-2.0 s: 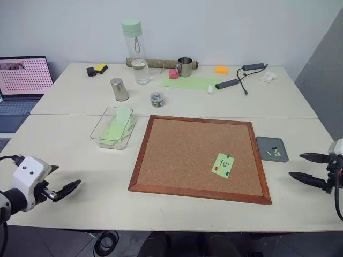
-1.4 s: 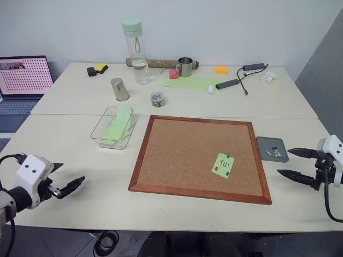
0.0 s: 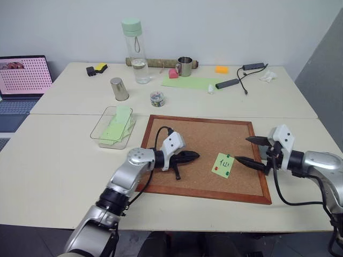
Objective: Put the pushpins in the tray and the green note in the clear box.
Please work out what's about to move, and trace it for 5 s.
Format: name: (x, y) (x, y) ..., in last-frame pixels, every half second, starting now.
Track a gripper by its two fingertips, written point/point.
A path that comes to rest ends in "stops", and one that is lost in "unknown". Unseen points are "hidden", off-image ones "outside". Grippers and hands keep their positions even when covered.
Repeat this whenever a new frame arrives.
green pushpin: (228, 156) (228, 156) (228, 156) (228, 156) (226, 152) (245, 139) (268, 145) (273, 149) hidden (273, 149) (273, 149)
right gripper: (234, 157)/(245, 139) (223, 160)/(235, 145) (224, 156)/(228, 149) (225, 155)/(226, 153) (223, 150)/(224, 148) (243, 137)/(244, 136) (266, 143)/(267, 141) (254, 153)/(262, 146) (231, 170)/(238, 159) (225, 174)/(228, 167) (223, 172)/(224, 169)

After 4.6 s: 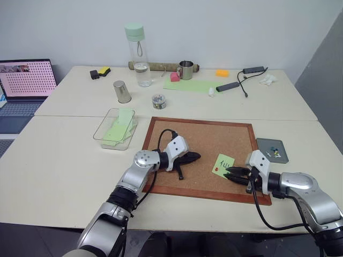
green pushpin: (227, 173) (226, 171) (244, 146) (269, 147) hidden (266, 149) (266, 149) (266, 149) hidden (268, 149) (267, 148)
red pushpin: (216, 169) (216, 169) (216, 169) (216, 169) (216, 169) (216, 169) (216, 169) (217, 163) (217, 153) (213, 154) (209, 156)
green paper note: (223, 165) (223, 164) (223, 166) (223, 166) (223, 166) (223, 166) (223, 166) (225, 159) (225, 145) (219, 144) (217, 146)
left gripper: (201, 156)/(200, 155) (201, 156)/(200, 155) (201, 156)/(200, 155) (201, 156)/(200, 155) (201, 156)/(200, 155) (201, 156)/(200, 155) (201, 156)/(200, 155) (199, 154)/(197, 152) (200, 146)/(195, 142) (213, 141)/(204, 138) (219, 143)/(212, 140)
right gripper: (223, 175)/(226, 169) (223, 171)/(224, 169) (242, 145)/(243, 143) (264, 145)/(268, 142) (244, 150)/(258, 139) (210, 172)/(218, 158) (212, 169)/(215, 164) (215, 164)/(216, 162) (214, 154)/(215, 152) (210, 155)/(210, 153) (207, 157)/(207, 155)

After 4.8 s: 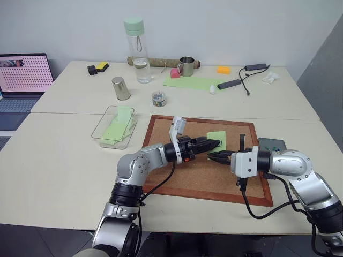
red pushpin: (210, 156) (208, 157) (214, 148) hidden hidden hidden hidden hidden hidden hidden (277, 149)
green paper note: (217, 145) (217, 147) (211, 147) (207, 142) (205, 140) (186, 130) (132, 108) (127, 114) (125, 117) stops
left gripper: (220, 142)/(211, 139) (218, 143)/(214, 142) (213, 144)/(209, 143) (210, 139)/(207, 138) (207, 137)/(205, 136) (189, 127)/(186, 126) (133, 104)/(129, 104) (127, 104)/(116, 102) (128, 103)/(108, 98) (123, 116)/(102, 107) (98, 146)/(80, 127)
right gripper: (207, 157)/(207, 155) (205, 158)/(205, 155) (212, 149)/(212, 146) (254, 142)/(256, 140) (269, 146)/(271, 144) (253, 140)/(269, 132) (209, 139)/(219, 112) (203, 140)/(213, 113) (201, 141)/(210, 114) (208, 143)/(218, 117) (239, 150)/(250, 127)

